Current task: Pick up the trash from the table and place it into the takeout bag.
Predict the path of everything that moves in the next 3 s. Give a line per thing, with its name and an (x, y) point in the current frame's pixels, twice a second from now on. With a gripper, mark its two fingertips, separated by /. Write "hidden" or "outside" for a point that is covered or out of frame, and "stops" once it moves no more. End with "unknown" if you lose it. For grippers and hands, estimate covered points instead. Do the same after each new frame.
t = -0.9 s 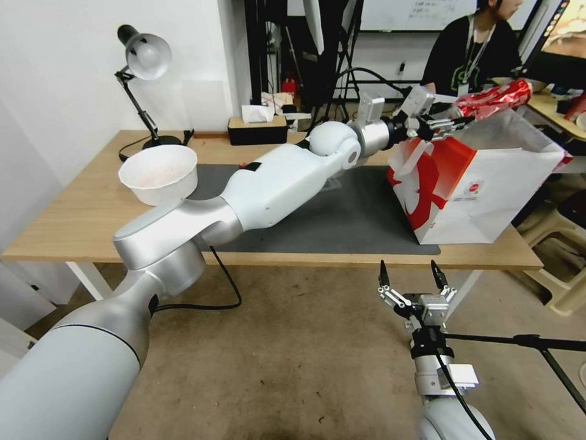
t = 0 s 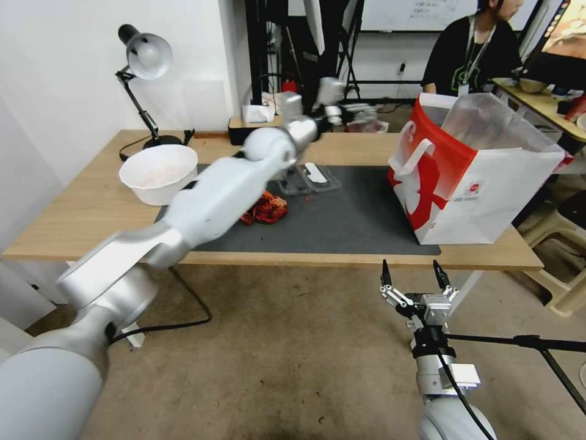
robot's left gripper: (358, 86)/(391, 96) (257, 102)/(287, 107) (190, 149)/(223, 153) (158, 196)/(198, 199) (152, 228)/(196, 231) (159, 246)/(201, 248) (159, 247)/(201, 249)

